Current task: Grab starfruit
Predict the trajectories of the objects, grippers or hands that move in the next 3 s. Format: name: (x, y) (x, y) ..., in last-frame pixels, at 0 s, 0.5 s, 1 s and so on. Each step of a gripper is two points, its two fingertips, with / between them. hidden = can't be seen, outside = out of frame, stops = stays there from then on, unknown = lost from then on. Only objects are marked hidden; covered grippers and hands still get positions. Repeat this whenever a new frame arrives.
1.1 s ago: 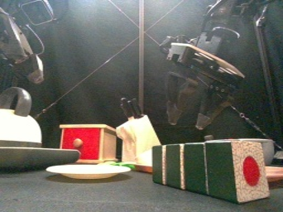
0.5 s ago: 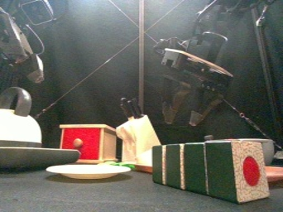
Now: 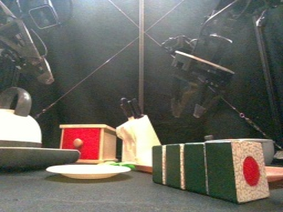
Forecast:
left gripper: (51, 82)/(44, 83) (90, 68)/(83, 71) (151, 70)/(149, 86) (187, 111)/(178, 120) (194, 140)/(184, 143) (189, 154)/(176, 154) (185, 159)/(173, 158)
right gripper: (176, 117)/(197, 117) (206, 123)/(224, 120) (234, 132)/(251, 123) (248, 141)/(263, 130) (249, 142)/(264, 131) stops

